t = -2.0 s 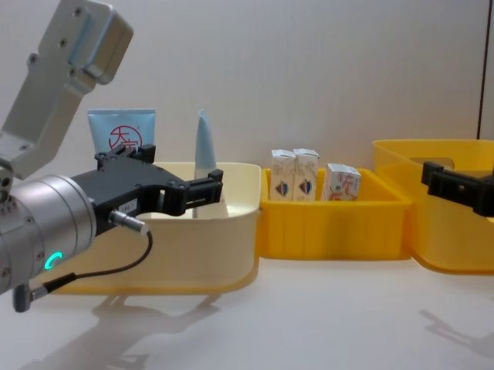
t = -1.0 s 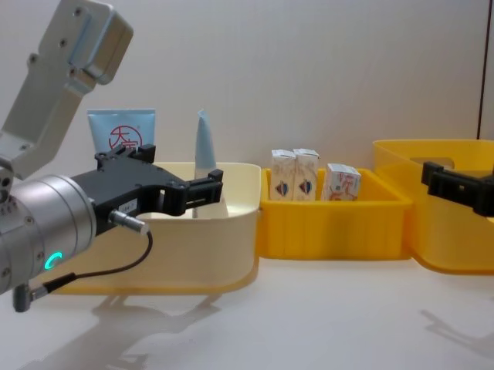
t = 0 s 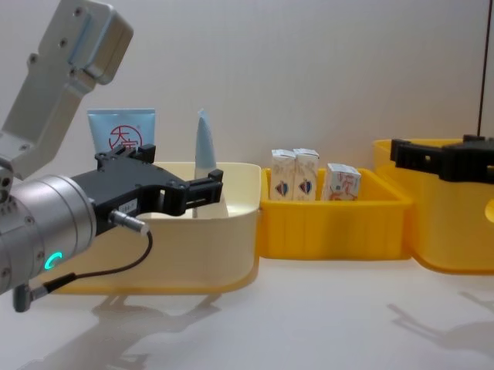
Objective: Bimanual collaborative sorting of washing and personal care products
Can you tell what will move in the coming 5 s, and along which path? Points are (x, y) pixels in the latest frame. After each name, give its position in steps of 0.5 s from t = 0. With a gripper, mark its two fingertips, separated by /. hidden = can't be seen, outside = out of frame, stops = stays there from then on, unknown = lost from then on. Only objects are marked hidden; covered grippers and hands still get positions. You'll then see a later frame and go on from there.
white carton with red floral pattern: (340, 203) (340, 203) (340, 203) (340, 203) (340, 203) (340, 203) (340, 203) (340, 203) (338, 202) (332, 200) (330, 199)
right gripper: (394, 150)/(468, 146) (381, 160)/(450, 156) (359, 176)/(429, 170) (337, 167)/(405, 162) (331, 159)/(397, 156) (329, 162)/(394, 160) (321, 162)/(386, 161) (313, 169)/(376, 168) (304, 167)/(360, 167) (307, 165)/(344, 165) (308, 164)/(342, 164)

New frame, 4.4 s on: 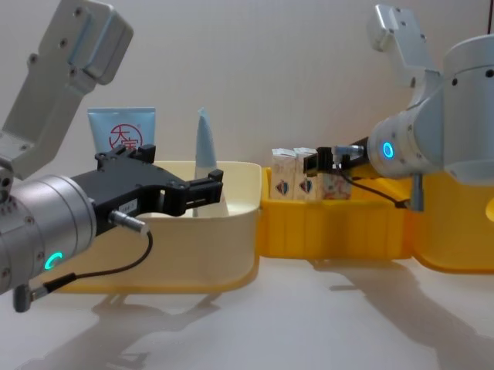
white carton with red floral pattern: (333, 200) (331, 199) (329, 198) (347, 166) (379, 113) (411, 60) (438, 81) (450, 198) hidden hidden hidden
left gripper: (150, 154)/(218, 186) (150, 154)/(218, 186) (150, 154)/(218, 186) (150, 154)/(218, 186) (150, 154)/(218, 186) (150, 154)/(218, 186) (150, 154)/(218, 186) (150, 154)/(218, 186) (151, 148)/(219, 179) (158, 116)/(225, 145) (172, 98)/(237, 123)
right gripper: (306, 165)/(345, 165) (308, 164)/(342, 164) (309, 164)/(339, 163) (329, 131)/(357, 130) (361, 76)/(390, 76) (394, 22)/(422, 22) (417, 18)/(449, 19) (408, 58)/(458, 62) (399, 70)/(461, 76) (398, 74)/(460, 79) (398, 75)/(459, 81)

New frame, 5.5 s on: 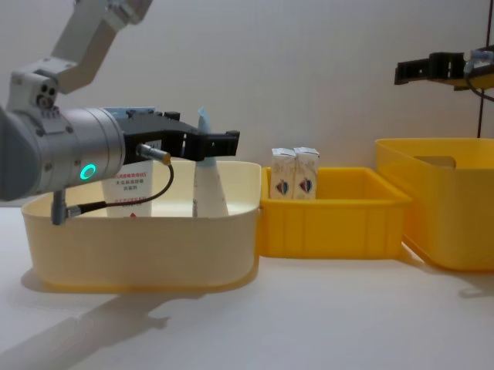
blue and white facial cleanser tube: (208, 181) (208, 181) (208, 181) (210, 179) (208, 178) (204, 177) (202, 177) (202, 177) (202, 177) (202, 162) (207, 114)
left gripper: (175, 122)/(235, 143) (169, 139)/(227, 160) (168, 150)/(224, 168) (176, 148)/(231, 165) (186, 148)/(227, 160) (195, 151)/(219, 156) (197, 151)/(218, 155) (197, 151)/(218, 155) (197, 151)/(218, 154) (198, 134)/(219, 138) (203, 86)/(224, 90)

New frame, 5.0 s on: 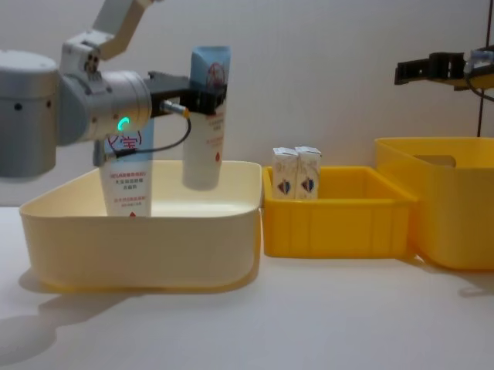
blue and white facial cleanser tube: (206, 118) (215, 64) (227, 36) (242, 28) (255, 31) (256, 37) (257, 40) (260, 44) (261, 49) (260, 51) (257, 53)
left gripper: (203, 89)/(224, 94) (210, 30)/(232, 34) (222, 5)/(243, 6) (236, 0)/(258, 0) (248, 0)/(271, 0) (253, 0)/(276, 2) (254, 1)/(277, 5) (258, 4)/(280, 8) (260, 8)/(283, 11) (258, 9)/(280, 13) (256, 10)/(278, 14)
right gripper: (398, 75)/(459, 81) (389, 76)/(449, 79) (360, 79)/(417, 77) (331, 83)/(383, 76) (286, 91)/(333, 77) (243, 110)/(285, 85) (241, 114)/(283, 86) (246, 109)/(288, 82) (241, 97)/(282, 76) (237, 94)/(272, 76) (231, 90)/(260, 76)

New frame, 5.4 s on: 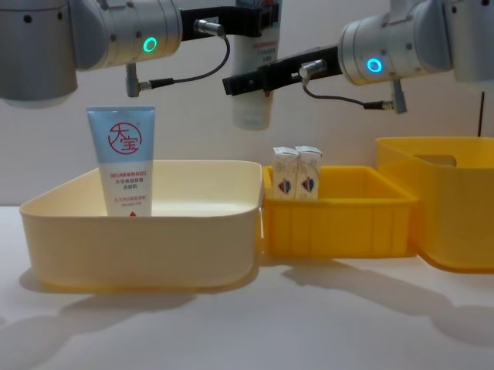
blue and white facial cleanser tube: (255, 54) (253, 54) (250, 55) (248, 55) (248, 55) (248, 55) (279, 49) (330, 37) (382, 26) (439, 24) (468, 43)
left gripper: (254, 11)/(276, 15) (252, 11)/(275, 14) (251, 10)/(273, 14) (249, 10)/(273, 14) (247, 10)/(274, 13) (244, 10)/(276, 13) (239, 11)/(279, 14) (233, 12)/(285, 15) (227, 13)/(290, 16) stops
right gripper: (227, 86)/(251, 76) (222, 86)/(246, 76) (217, 86)/(242, 76) (215, 86)/(239, 76) (215, 86)/(239, 77) (215, 86)/(239, 77) (247, 80)/(270, 72) (299, 71)/(322, 63) (352, 61)/(375, 54) (411, 58)/(434, 53) (442, 76)/(465, 72)

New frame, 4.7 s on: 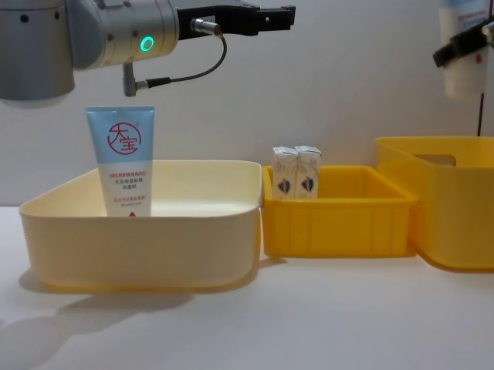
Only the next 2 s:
blue and white facial cleanser tube: (464, 26) (471, 54) (458, 85) (442, 129) (404, 164)
right gripper: (437, 59)/(460, 55) (445, 88)/(468, 83) (436, 114)/(464, 108) (431, 121)/(472, 113) (431, 123)/(474, 114)

